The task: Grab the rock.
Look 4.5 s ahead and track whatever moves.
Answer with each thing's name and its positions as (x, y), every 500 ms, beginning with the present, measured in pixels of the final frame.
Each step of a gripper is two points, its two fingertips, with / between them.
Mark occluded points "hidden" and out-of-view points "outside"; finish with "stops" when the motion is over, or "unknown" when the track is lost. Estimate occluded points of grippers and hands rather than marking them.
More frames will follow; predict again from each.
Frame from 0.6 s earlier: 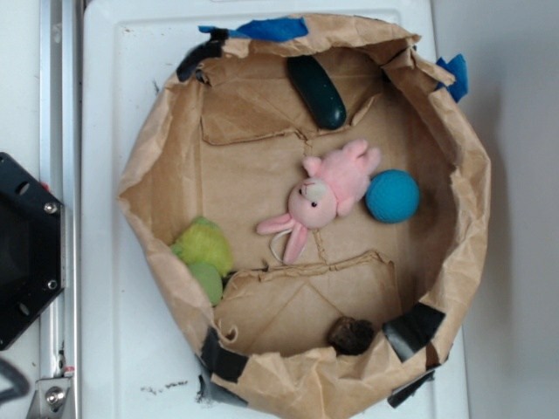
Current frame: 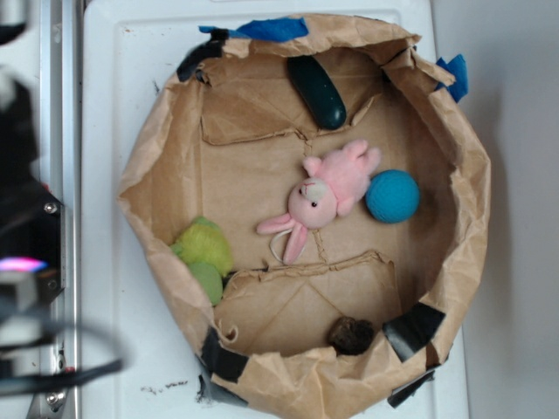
robot's right gripper: (40, 162)/(39, 309) (282, 124)/(262, 244) (335, 153)/(287, 237) (369, 212)/(316, 281) (379, 266)/(318, 325) (375, 296)/(313, 348) (369, 337)/(306, 384) (384, 356)/(331, 393) (368, 336)/(326, 371) (321, 254)/(283, 303)

